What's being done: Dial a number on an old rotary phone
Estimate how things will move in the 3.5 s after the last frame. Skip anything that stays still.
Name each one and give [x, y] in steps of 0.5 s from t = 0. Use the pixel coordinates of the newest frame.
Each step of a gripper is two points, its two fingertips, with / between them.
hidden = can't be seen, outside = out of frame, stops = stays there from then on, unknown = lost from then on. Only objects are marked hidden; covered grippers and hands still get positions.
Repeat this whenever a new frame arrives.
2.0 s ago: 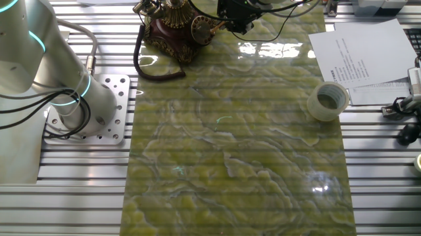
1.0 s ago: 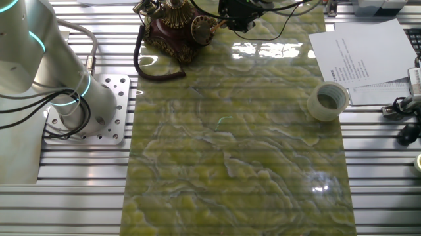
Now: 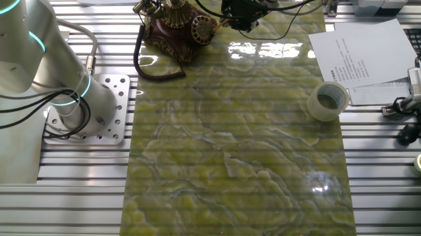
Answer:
wooden stick: [224, 23] [226, 23] [229, 23] [232, 24] [232, 27] [237, 34] [244, 40] [261, 53]
gripper: [223, 25]/[224, 27] [227, 23]/[228, 25] [233, 20]/[234, 22] [233, 22]/[234, 24] [235, 23]/[236, 25] [236, 23]/[236, 25] [239, 34]/[239, 36] [258, 48]/[259, 50]

